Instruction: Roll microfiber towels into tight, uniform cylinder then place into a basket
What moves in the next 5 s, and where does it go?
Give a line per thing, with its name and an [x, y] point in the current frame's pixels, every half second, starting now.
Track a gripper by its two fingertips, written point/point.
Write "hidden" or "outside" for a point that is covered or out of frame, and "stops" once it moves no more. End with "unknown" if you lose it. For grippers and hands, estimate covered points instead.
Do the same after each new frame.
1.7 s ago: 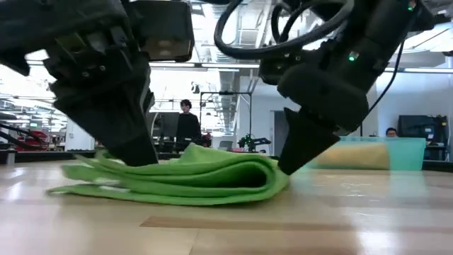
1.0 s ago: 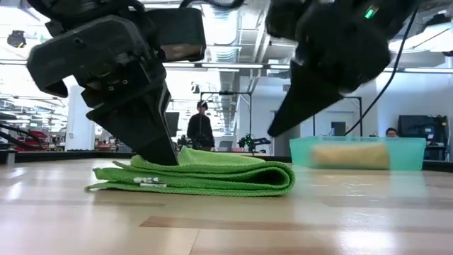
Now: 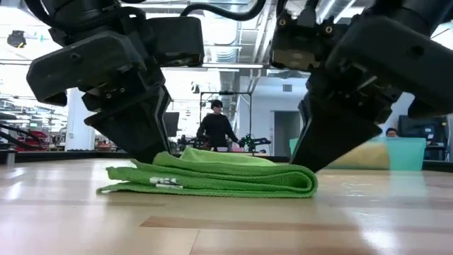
green microfiber towel: [211, 176] [202, 176] [198, 176] [198, 176] [198, 176] [198, 176] [198, 176] [198, 176] [197, 176] [199, 176] [214, 160]
robot's left gripper: [172, 174]/[170, 178] [153, 129]/[147, 131] [117, 87]/[102, 86] [92, 110]/[48, 103] [135, 124]/[100, 131] [149, 128]/[117, 137] [153, 131]/[107, 142] [165, 172]/[126, 202] [151, 191]/[135, 203] [155, 190]/[154, 191] [184, 153]/[184, 153]
robot's right gripper: [290, 184]/[289, 184] [311, 112]/[310, 112] [346, 65]/[342, 68] [307, 105]/[296, 111] [302, 129]/[276, 127] [301, 169]/[271, 156] [296, 176]/[269, 160] [305, 185]/[275, 168] [310, 192]/[279, 177] [321, 195]/[288, 180] [329, 202]/[295, 184]

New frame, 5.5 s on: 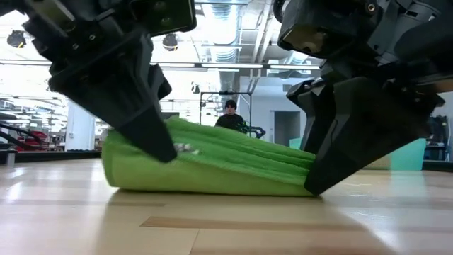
green microfiber towel: [210, 160] [210, 152] [200, 158] [190, 164] [181, 167] [176, 166] [182, 168] [198, 172] [195, 169] stops
robot's left gripper: [176, 156]/[176, 156] [118, 168]/[117, 167] [106, 165]/[105, 163] [78, 188]/[57, 184] [92, 94]/[60, 79] [141, 134]/[100, 126] [170, 161]/[152, 163] [160, 179]/[149, 186] [148, 189]/[140, 195] [148, 190]/[142, 195] [150, 190]/[145, 195]
robot's right gripper: [313, 193]/[297, 184] [358, 155]/[352, 157] [306, 179]/[305, 179] [295, 180]/[295, 180] [279, 176]/[279, 177] [271, 173]/[272, 174] [274, 175]/[275, 176] [275, 174]/[276, 177] [285, 154]/[290, 167] [310, 72]/[288, 87] [256, 115]/[256, 116]

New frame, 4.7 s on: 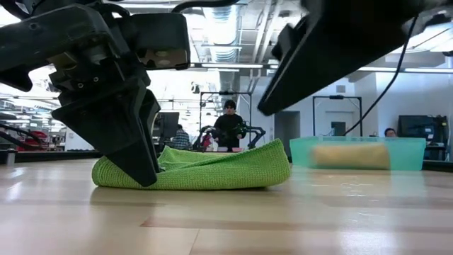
green microfiber towel: [194, 169] [194, 169] [192, 172] [187, 171] [187, 171] [188, 172] [188, 171] [190, 171] [193, 172] [200, 174] [208, 175]
robot's left gripper: [150, 190]/[144, 194] [151, 190]/[145, 195] [150, 191]/[145, 195] [147, 134]/[135, 136] [132, 139]/[117, 146] [127, 188]/[115, 194] [131, 118]/[119, 118] [140, 168]/[127, 177] [136, 194]/[125, 205] [128, 204]/[126, 205] [133, 191]/[131, 192]
robot's right gripper: [274, 101]/[262, 107] [256, 144]/[255, 145] [243, 161]/[243, 161] [245, 181]/[245, 181] [247, 183]/[247, 183] [248, 184]/[248, 184] [248, 185]/[249, 184] [249, 185]/[249, 185] [253, 189]/[254, 189] [266, 175]/[266, 176] [336, 96]/[328, 97]

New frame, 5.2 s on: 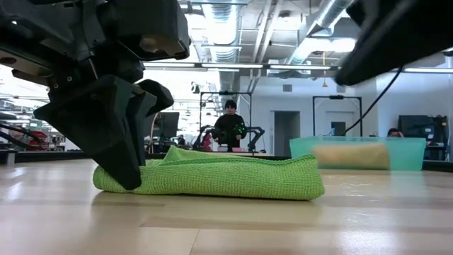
green microfiber towel: [211, 176] [216, 176] [217, 177] [214, 176] [210, 176] [207, 176] [204, 176] [196, 176] [223, 170] [213, 167] [187, 170]
robot's left gripper: [135, 190]/[133, 191] [141, 186]/[139, 187] [143, 183]/[141, 184] [147, 178]/[146, 178] [141, 181]/[140, 181] [143, 179]/[142, 179] [138, 181]/[136, 180] [122, 181]/[120, 180] [118, 169]/[116, 167] [95, 155]/[92, 152] [85, 166]/[82, 163]
robot's right gripper: [345, 86]/[335, 86] [316, 139]/[302, 136] [336, 169]/[301, 162] [334, 198]/[305, 188] [350, 172]/[319, 168] [334, 67]/[298, 90] [313, 206]/[286, 196] [298, 202]/[281, 196] [343, 203]/[338, 203] [381, 157]/[374, 161] [289, 161]/[288, 162]

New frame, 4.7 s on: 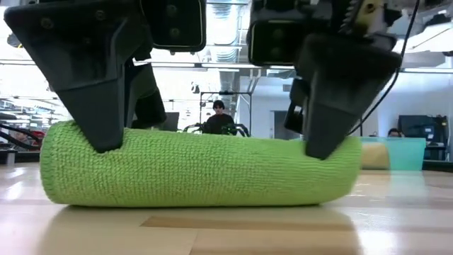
green microfiber towel: [197, 167] [181, 172] [219, 176] [241, 182] [299, 195] [275, 181] [265, 180] [260, 177] [264, 177] [270, 178] [281, 180]
robot's left gripper: [90, 157]/[87, 154] [88, 176]/[86, 175] [117, 159]/[114, 157] [128, 177]/[125, 174] outside [116, 146]/[114, 145] [171, 86]/[144, 59] [181, 155]/[140, 159] [166, 186]/[143, 189] [161, 189]/[145, 192] [157, 130]/[116, 126]
robot's right gripper: [327, 163]/[327, 164] [281, 157]/[281, 159] [358, 171]/[357, 173] [349, 184]/[348, 185] outside [384, 166]/[383, 168] [363, 164]/[362, 166] [355, 160]/[354, 162] [358, 160]/[356, 162] [360, 159]/[359, 161] [370, 156]/[368, 158]

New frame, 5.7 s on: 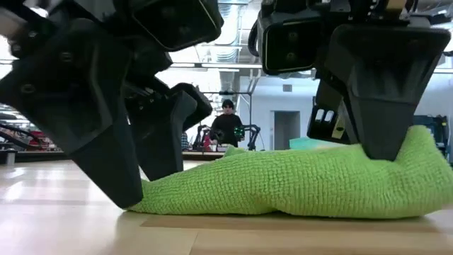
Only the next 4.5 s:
green microfiber towel: [297, 182] [299, 189] [271, 193] [250, 196] [248, 196] [244, 186] [246, 188] [247, 189] [253, 190] [256, 190]
robot's left gripper: [166, 217]/[121, 226] [149, 242]/[139, 244] [17, 179]/[15, 177] [27, 203]/[24, 200] [74, 235]/[41, 219] [88, 171]/[42, 148] [136, 41]/outside [184, 165]/[155, 158] [170, 210]/[153, 213] [163, 222]/[146, 224]
robot's right gripper: [387, 163]/[385, 165] outside outside [408, 222]/[406, 224] [391, 217]/[390, 219] [355, 217]/[354, 218] [339, 212]/[339, 214] [350, 214]/[350, 215] [364, 212]/[362, 216] [364, 200]/[351, 218]

